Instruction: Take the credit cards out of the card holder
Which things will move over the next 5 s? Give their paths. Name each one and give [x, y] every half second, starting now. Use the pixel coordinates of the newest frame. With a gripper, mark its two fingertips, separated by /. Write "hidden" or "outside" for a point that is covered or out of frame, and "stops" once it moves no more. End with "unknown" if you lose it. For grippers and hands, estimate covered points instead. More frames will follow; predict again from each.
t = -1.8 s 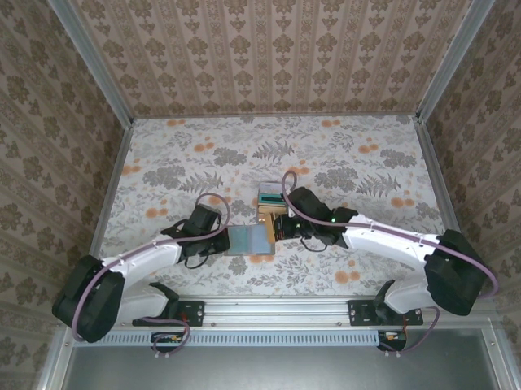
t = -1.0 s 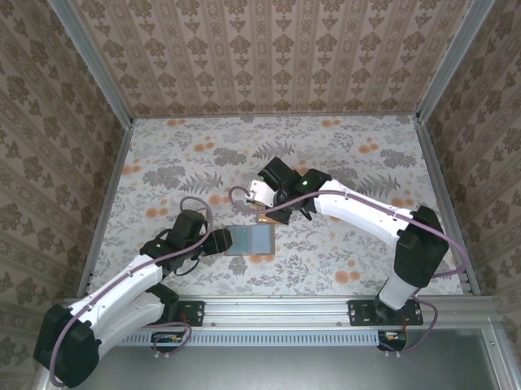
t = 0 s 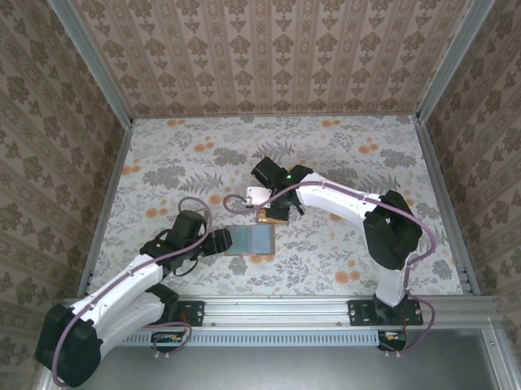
robot's left gripper: [207, 243]/[227, 238] [206, 243]/[227, 238] [212, 244]/[231, 240] [225, 241]/[240, 240] [227, 243]/[241, 242] [228, 241]/[241, 239] [229, 242]/[242, 241] [231, 242]/[244, 241] [235, 243]/[252, 242] [229, 241]/[254, 240] [237, 237]/[258, 236]
robot's right gripper: [273, 208]/[273, 208] [274, 206]/[275, 198] [271, 210]/[277, 203] [266, 236]/[270, 234] [270, 242]/[277, 239] stops

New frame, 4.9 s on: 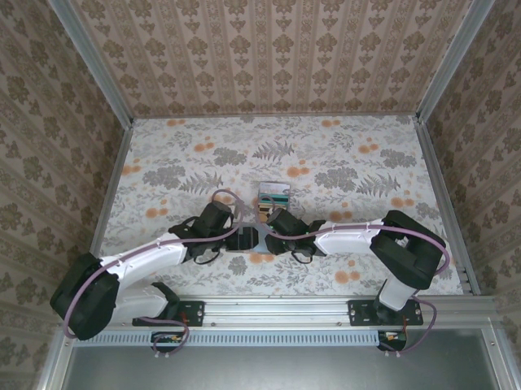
grey card holder: [250, 238] [250, 238] [250, 238] [250, 238] [250, 238] [251, 238] [256, 239] [261, 239] stops
robot's left gripper: [232, 239]/[255, 238] [235, 238]/[256, 237] [232, 239]/[253, 238] [230, 239]/[250, 238] [232, 240]/[251, 239] [235, 240]/[256, 238] [238, 239]/[260, 237] [248, 240]/[265, 240] [262, 240]/[274, 241] [273, 240]/[283, 241] [247, 234]/[247, 234]
robot's right gripper: [270, 242]/[276, 240] [270, 242]/[276, 240] [270, 242]/[276, 240] [270, 242]/[276, 240] [270, 242]/[276, 240] [270, 242]/[276, 240] [268, 242]/[275, 240] [274, 242]/[280, 240] [291, 236]/[299, 236] [300, 235]/[309, 235] [270, 233]/[275, 233]

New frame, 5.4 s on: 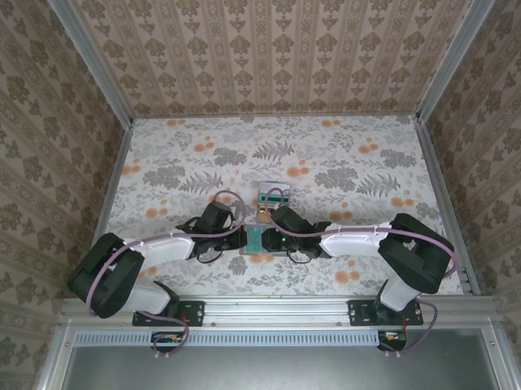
teal credit card: [255, 239] [255, 239] [255, 239] [256, 239] [256, 239] [257, 239] [261, 238] [266, 237] [270, 232] [271, 211] hidden
robot's left gripper: [245, 239]/[246, 239] [247, 239]/[247, 239] [247, 240]/[247, 240] [245, 239]/[246, 239] [246, 239]/[246, 239] [246, 239]/[246, 239] [245, 239]/[246, 239] [245, 239]/[245, 239] [244, 239]/[244, 239] [242, 236]/[245, 236] [219, 233]/[243, 231]
robot's right gripper: [264, 240]/[268, 240] [262, 241]/[266, 241] [263, 242]/[266, 242] [268, 240]/[269, 240] [264, 238]/[268, 238] [262, 239]/[265, 239] [262, 239]/[262, 239] [269, 239]/[269, 239] [280, 233]/[281, 233] [281, 209]/[281, 209] [277, 197]/[277, 197]

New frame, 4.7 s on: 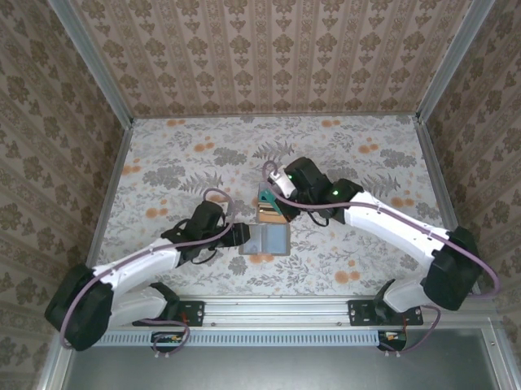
robot's left gripper: [234, 233]/[247, 232] [215, 234]/[239, 231] [213, 235]/[236, 232] [212, 236]/[235, 232] [213, 236]/[236, 233] [231, 239]/[245, 239] [241, 242]/[252, 241] [241, 242]/[252, 242] [245, 242]/[256, 241] [240, 238]/[250, 237] [239, 239]/[250, 238]
robot's right gripper: [279, 201]/[279, 201] [277, 197]/[277, 196] [275, 198]/[275, 197] [274, 201]/[275, 194] [275, 193]/[279, 183] [286, 218]/[294, 212] [282, 242]/[291, 239] [280, 243]/[288, 241] stops

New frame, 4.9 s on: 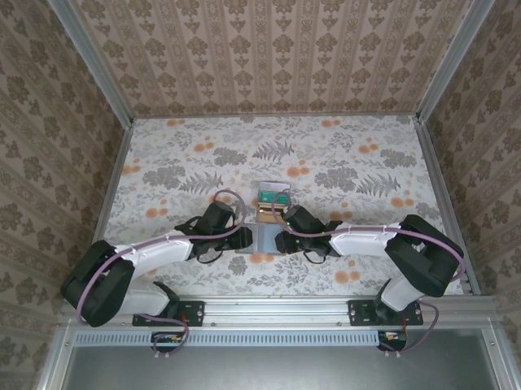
robot's left gripper: [240, 239]/[250, 238] [239, 241]/[249, 240] [244, 241]/[256, 240] [241, 240]/[264, 240] [243, 239]/[267, 240] [245, 240]/[269, 241] [244, 238]/[268, 240] [239, 236]/[248, 236] [241, 239]/[244, 238] stops
robot's right gripper: [279, 243]/[287, 241] [279, 243]/[287, 241] [279, 243]/[287, 241] [278, 243]/[287, 241] [278, 243]/[287, 241] [278, 243]/[287, 241] [283, 240]/[292, 239] [272, 229]/[279, 229] [259, 236]/[264, 236] stops

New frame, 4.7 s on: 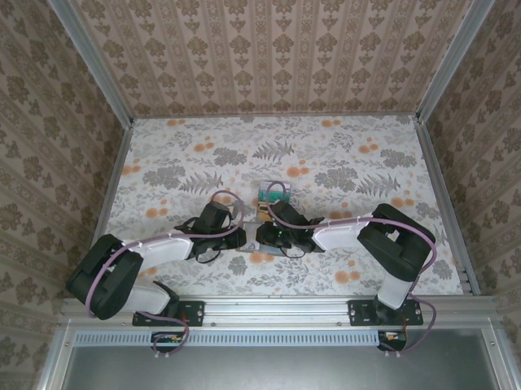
white credit card: [252, 237] [261, 237] [269, 237] [275, 230] [275, 202] hidden hidden hidden [274, 188] stops
robot's left gripper: [241, 239]/[244, 238] [242, 239]/[243, 239] [241, 238]/[241, 238] [240, 239]/[240, 239] [236, 232]/[241, 232] [217, 234]/[240, 232] [213, 236]/[237, 234] [211, 236]/[235, 233] [211, 237]/[234, 233] [219, 239]/[238, 236] [237, 237]/[250, 236]
robot's right gripper: [258, 237]/[262, 238] [259, 237]/[260, 237] [269, 237]/[270, 237] [285, 233]/[285, 233] [281, 199]/[282, 199] [277, 186]/[277, 185] [277, 183]/[277, 182] [278, 189]/[278, 188] [276, 182]/[279, 171] [281, 196]/[289, 189] [282, 239]/[289, 237]

